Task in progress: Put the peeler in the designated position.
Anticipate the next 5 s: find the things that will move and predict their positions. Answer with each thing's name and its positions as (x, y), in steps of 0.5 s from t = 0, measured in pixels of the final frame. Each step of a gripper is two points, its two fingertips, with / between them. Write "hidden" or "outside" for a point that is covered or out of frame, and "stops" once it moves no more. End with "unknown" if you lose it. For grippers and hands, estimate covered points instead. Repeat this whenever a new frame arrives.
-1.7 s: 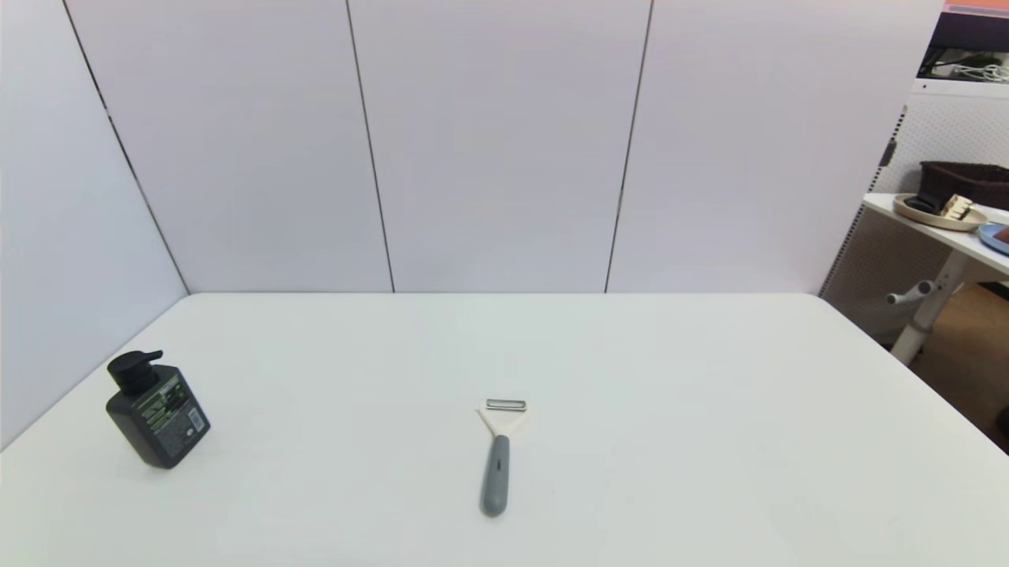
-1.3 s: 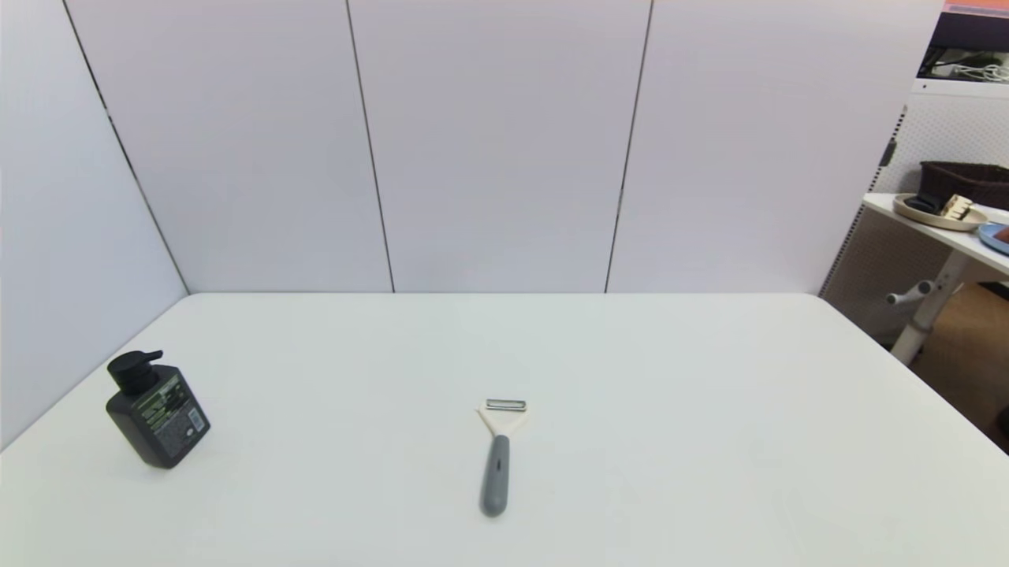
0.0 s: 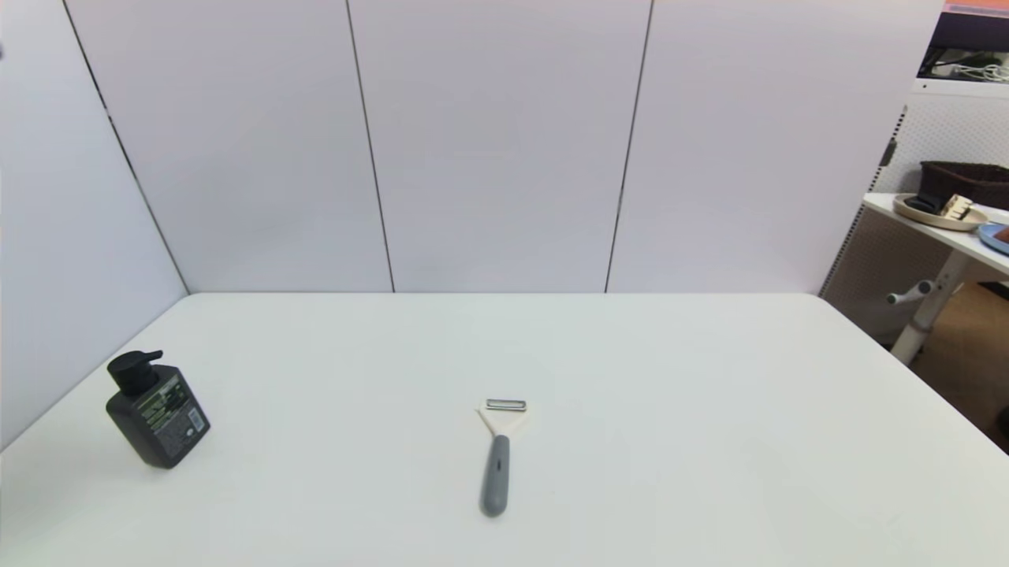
robot's left gripper: outside (286, 194)/(383, 223) (365, 312)/(462, 330) (387, 410)/(494, 433) (426, 433)/(522, 459) (463, 433)/(553, 453) (456, 446)/(542, 464) (448, 447)/(534, 461) (451, 451)/(538, 465) (456, 454)/(535, 468) (489, 467)/(503, 469)

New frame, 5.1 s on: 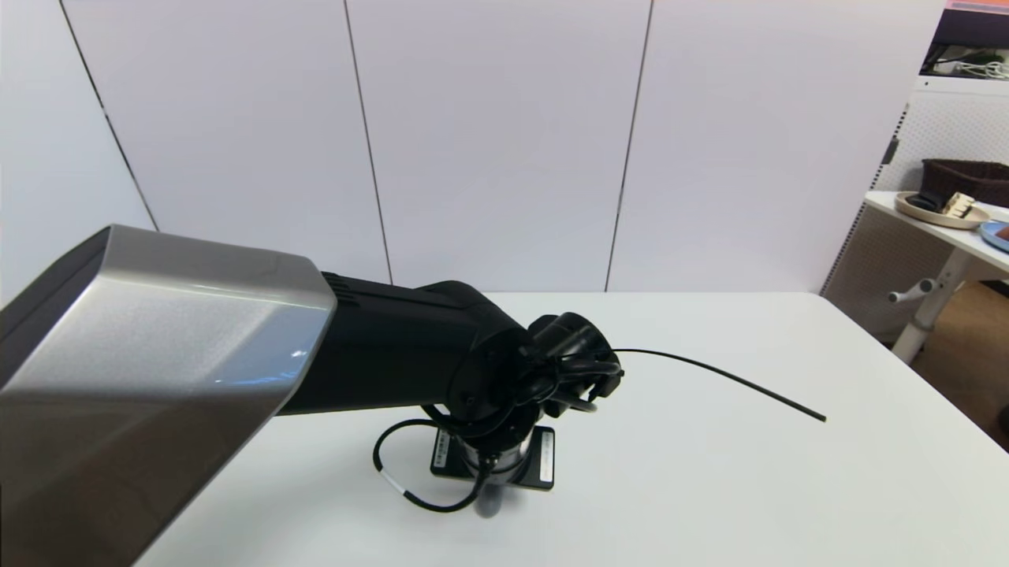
peeler with gray handle: (498, 457) (387, 408) (275, 359) (184, 319) (169, 318) (231, 364) (260, 393) (260, 414) (260, 436) (260, 445) (261, 446)
robot's left gripper: (489, 467)/(503, 470) (487, 450)/(501, 452) (371, 367)/(389, 368) (77, 317)/(103, 319) (142, 330)/(162, 334) (200, 382)/(216, 386) (238, 416)/(253, 418) (234, 443)/(249, 445) (233, 456)/(247, 459) stops

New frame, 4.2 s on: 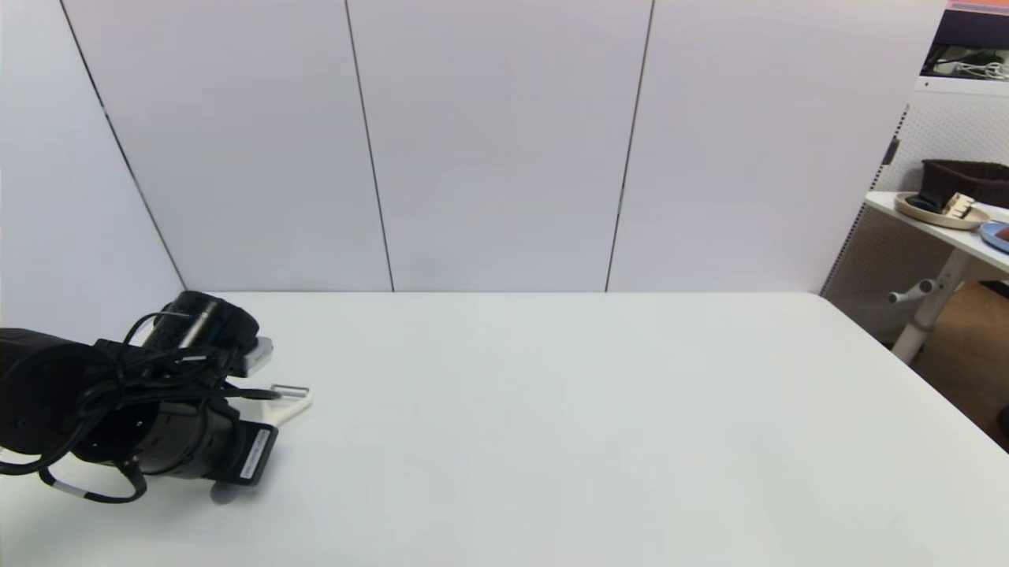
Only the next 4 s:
robot's left gripper: (234, 459)/(248, 462) (235, 463)/(249, 466) (224, 458)/(263, 466) (208, 429)/(277, 441) (108, 319)/(216, 332) outside/(65, 332) outside/(53, 502) outside outside

